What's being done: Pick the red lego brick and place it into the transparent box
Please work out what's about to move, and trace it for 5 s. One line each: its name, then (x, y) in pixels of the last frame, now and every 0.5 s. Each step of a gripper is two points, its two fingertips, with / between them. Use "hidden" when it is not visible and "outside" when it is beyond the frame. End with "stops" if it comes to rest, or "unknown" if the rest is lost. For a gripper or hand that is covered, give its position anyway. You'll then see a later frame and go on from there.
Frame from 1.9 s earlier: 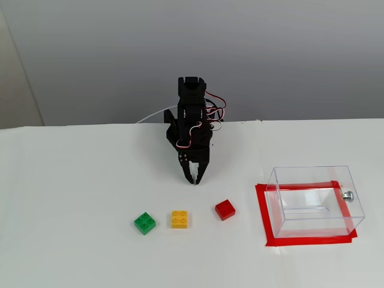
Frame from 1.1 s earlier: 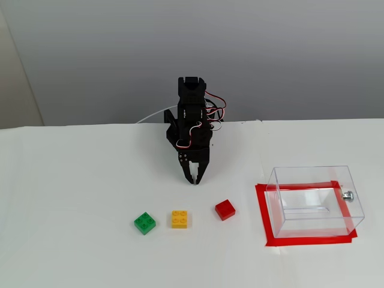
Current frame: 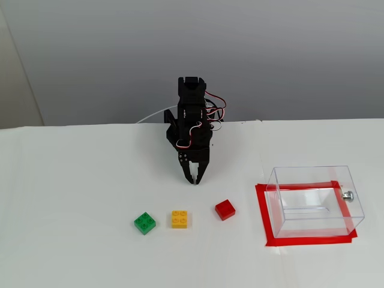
gripper: (188, 191)/(189, 191) (189, 191)/(190, 191) (195, 188)/(196, 188) (214, 188)/(216, 188) (220, 202)/(221, 202) (225, 207)/(226, 206) (226, 210)/(227, 209) (227, 210)/(249, 199) (231, 210)/(253, 198) (229, 214)/(251, 202) (227, 216)/(249, 205)

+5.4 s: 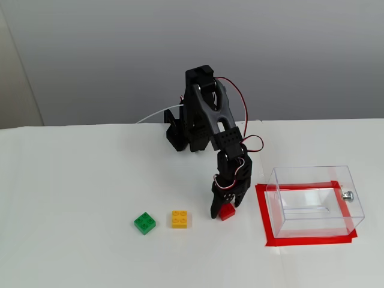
red lego brick: (225, 210) (226, 208) (227, 205) (229, 197) (240, 186) (271, 180) (306, 175) (317, 182) (319, 185) (317, 192) (303, 218)
gripper: (228, 216)/(249, 206) (226, 216)/(236, 211) (227, 215)/(237, 210) (226, 209)/(238, 205) (237, 201)/(250, 197) (277, 186)/(287, 179) (306, 182)/(312, 173) (315, 190)/(319, 181) (314, 191)/(318, 182) (318, 192)/(322, 181) (318, 190)/(327, 167)

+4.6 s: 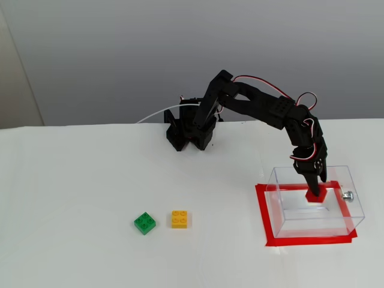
red lego brick: (316, 194) (300, 224) stops
gripper: (319, 192)/(322, 181) (318, 190)/(327, 167) (319, 192)/(323, 180) (320, 191)/(320, 190) (312, 177)/(312, 177) (265, 159)/(266, 159) (217, 164)/(217, 164) (199, 175)/(199, 175) (197, 186)/(198, 186) (195, 199)/(195, 199) (194, 200)/(194, 200)

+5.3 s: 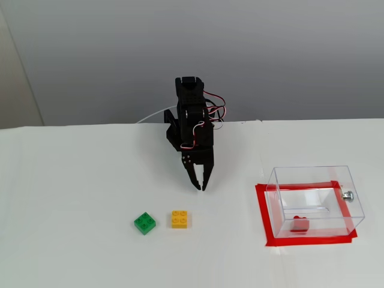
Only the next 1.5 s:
gripper: (194, 199)/(194, 199) (192, 191)/(192, 191) stops

